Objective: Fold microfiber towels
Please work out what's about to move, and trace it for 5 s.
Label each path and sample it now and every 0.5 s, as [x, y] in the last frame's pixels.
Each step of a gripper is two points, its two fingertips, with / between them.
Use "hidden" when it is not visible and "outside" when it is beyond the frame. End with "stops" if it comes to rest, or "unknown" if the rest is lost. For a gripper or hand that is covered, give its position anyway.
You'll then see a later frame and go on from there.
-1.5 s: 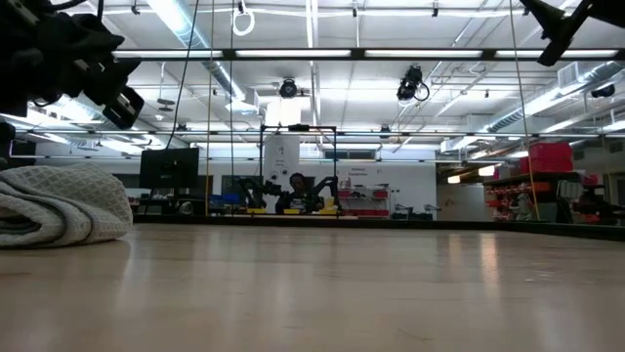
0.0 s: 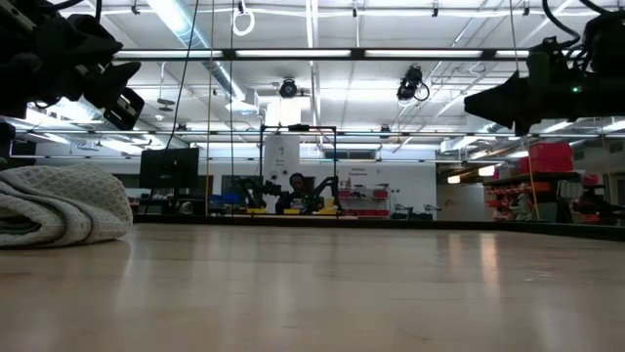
robot's left gripper: [138, 68]/[120, 51] [122, 44]/[100, 24] [165, 69]/[155, 53] [147, 65]/[131, 48] [150, 70]/[135, 53] [149, 70]/[134, 53] [147, 74]/[132, 58] [147, 74]/[131, 58] [143, 73]/[126, 56] [132, 68]/[113, 51] [159, 57]/[147, 39]
robot's right gripper: [462, 104]/[463, 111] [476, 88]/[474, 96] [459, 110]/[458, 120] [433, 119]/[436, 129] [456, 60]/[452, 78] [484, 33]/[466, 58] [489, 3]/[468, 27] [504, 29]/[487, 45] [532, 29]/[518, 38] [550, 39]/[542, 43] [556, 38]/[534, 50]

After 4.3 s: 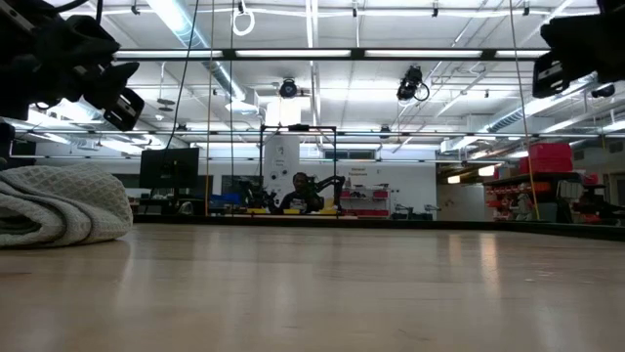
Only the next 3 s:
robot's left gripper: [137, 70]/[119, 53] [148, 44]/[132, 26] [165, 72]/[156, 55] [166, 85]/[158, 70] [158, 81]/[147, 65] stops
robot's right gripper: [549, 26]/[540, 31] [552, 38]/[537, 47] [561, 35]/[529, 54] [572, 33]/[525, 59] outside outside outside

